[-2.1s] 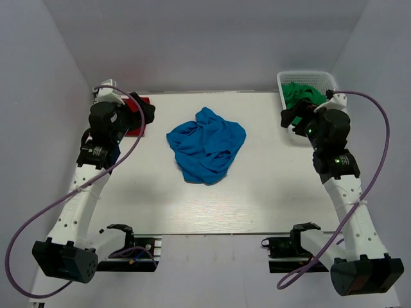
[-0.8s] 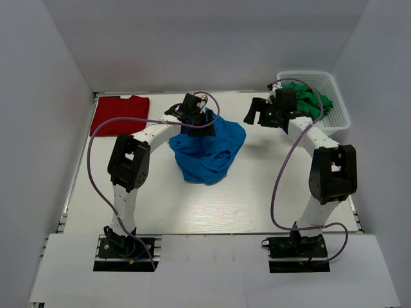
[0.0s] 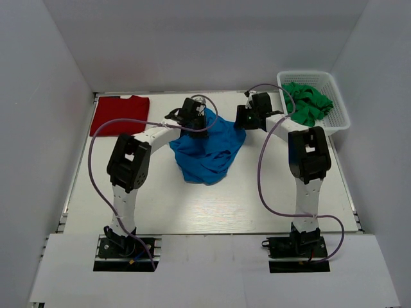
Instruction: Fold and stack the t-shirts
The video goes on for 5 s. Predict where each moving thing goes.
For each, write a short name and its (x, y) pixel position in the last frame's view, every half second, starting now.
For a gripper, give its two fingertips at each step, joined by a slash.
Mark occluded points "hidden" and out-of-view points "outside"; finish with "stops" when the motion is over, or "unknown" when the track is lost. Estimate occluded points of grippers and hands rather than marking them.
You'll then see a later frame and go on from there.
blue t-shirt: (206, 146) (208, 139) (215, 113) (235, 128) (228, 162) (216, 161) (214, 156) stops
robot's left gripper: (208, 136)/(208, 136) (197, 114)/(197, 114) (169, 82)/(169, 82) (154, 75)/(154, 75) (156, 78)/(156, 78) (171, 115)/(171, 115) (160, 102)/(178, 98) (174, 159)/(195, 159) (187, 211)/(206, 219) (190, 210)/(203, 215) (198, 204)/(198, 204)
robot's right gripper: (235, 126)/(244, 126) (240, 120)/(240, 120) (261, 80)/(261, 80) (301, 74)/(301, 74) (282, 90)/(282, 90) (235, 113)/(235, 113) (232, 108)/(248, 107) (254, 142)/(271, 146) (259, 165)/(277, 171) (255, 179)/(272, 184) (247, 194)/(259, 197)

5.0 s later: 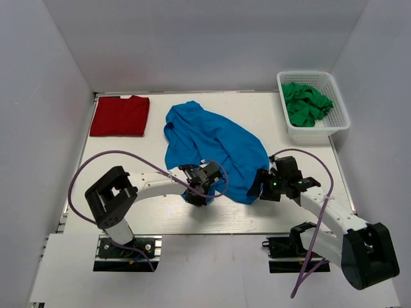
blue t-shirt: (214, 155) (214, 153) (214, 141) (218, 129) (207, 147) (222, 177) (219, 182) (215, 168) (215, 167) (214, 163) (213, 144)
robot's left gripper: (198, 205)/(198, 205) (196, 200)/(196, 200) (184, 143)/(184, 143) (129, 105)/(129, 105) (89, 68)/(89, 68) (123, 77)/(123, 77) (172, 101)/(172, 101) (155, 96)/(173, 93) (165, 133)/(185, 130) (171, 163)/(189, 160) (178, 129)/(195, 126)
robot's right gripper: (247, 194)/(260, 197) (251, 195)/(252, 195) (264, 150)/(264, 150) (294, 100)/(294, 100) (326, 110)/(326, 110) (297, 114)/(297, 114) (257, 130)/(257, 130) (245, 110)/(262, 110) (250, 149)/(267, 151) (248, 168)/(264, 173) (241, 136)/(257, 140)

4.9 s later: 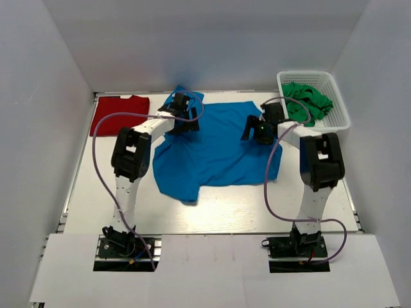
blue t-shirt: (214, 145) (211, 139) (211, 137) (211, 136) (212, 135) stops
robot's left gripper: (177, 133)/(195, 131) (162, 134)/(181, 129) (124, 185)/(143, 172) (121, 186)/(140, 172) (124, 182)/(142, 170) (140, 166)/(159, 157) (168, 153)/(186, 146) (179, 154)/(192, 149) (180, 157)/(185, 155) (184, 155)/(184, 155) (175, 142)/(175, 142)
robot's right gripper: (242, 139)/(258, 143) (229, 137)/(245, 130) (189, 193)/(194, 176) (189, 184)/(189, 184) (182, 147)/(182, 147) (192, 149)/(206, 144) (227, 135)/(246, 138) (258, 145)/(277, 152) (266, 150)/(285, 159) (266, 167)/(284, 173) (259, 186)/(276, 190)

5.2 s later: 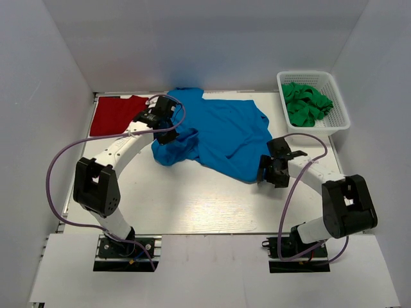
blue t-shirt: (215, 135) (215, 134) (211, 129) (204, 120) (196, 132) (185, 171) (207, 192) (210, 187) (208, 180) (208, 180) (209, 166)
robot's left gripper: (172, 141)/(172, 141) (171, 142)/(171, 142) (163, 131)/(163, 131) (124, 93)/(124, 93) (61, 62)/(61, 62) (21, 71)/(21, 71) (151, 86)/(151, 86) (146, 110)/(163, 104) (146, 117)/(166, 111) (153, 150)/(172, 145) (160, 133)/(177, 129)
robot's right gripper: (259, 182)/(275, 186) (261, 175)/(263, 176) (268, 156)/(268, 156) (294, 115)/(294, 115) (331, 100)/(331, 100) (362, 122)/(362, 122) (284, 120)/(284, 120) (264, 119)/(283, 121) (261, 133)/(280, 135) (255, 160)/(273, 163) (258, 143)/(275, 148)

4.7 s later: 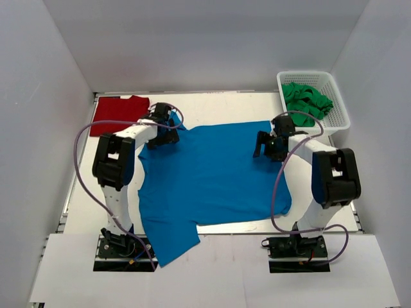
blue t-shirt: (208, 180) (210, 158) stops
robot's left gripper: (156, 148)/(173, 143) (161, 124)/(178, 120) (163, 125)/(182, 121) (164, 157)/(182, 151) (159, 171)/(178, 165) (157, 173)/(176, 167) (156, 174)/(174, 167) (154, 173)/(173, 166) (152, 174)/(171, 167) (149, 177)/(169, 169) (148, 224)/(167, 214)
robot's right gripper: (254, 156)/(271, 160) (257, 138)/(274, 142) (259, 131)/(277, 133) (270, 190)/(290, 198) (275, 190)/(292, 198) (278, 183)/(278, 183) (283, 180)/(283, 180) (293, 183)/(293, 183) (285, 183)/(306, 188) (270, 172)/(290, 179) (272, 172)/(290, 183)

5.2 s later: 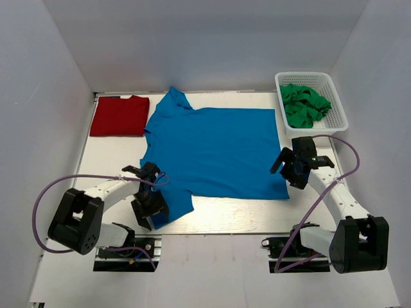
blue t-shirt: (209, 157) (209, 157) (210, 156) (210, 151) (211, 143) (211, 138) (211, 138) (210, 138) (209, 143) (204, 177) (204, 178)
robot's left gripper: (152, 229)/(168, 221) (164, 226)/(164, 226) (163, 218)/(163, 218) (176, 183)/(176, 183) (169, 149)/(169, 149) (165, 137)/(165, 137) (153, 129)/(171, 121) (159, 160)/(176, 151) (155, 165)/(171, 156) (146, 199)/(163, 186) (150, 128)/(164, 119)
robot's right gripper: (273, 172)/(291, 183) (275, 177)/(291, 188) (278, 192)/(288, 200) (283, 190)/(283, 190) (282, 160)/(282, 160) (282, 148)/(282, 148) (260, 137)/(278, 143) (249, 146)/(265, 151) (249, 147)/(264, 154) (254, 173)/(270, 179) (254, 134)/(271, 139)

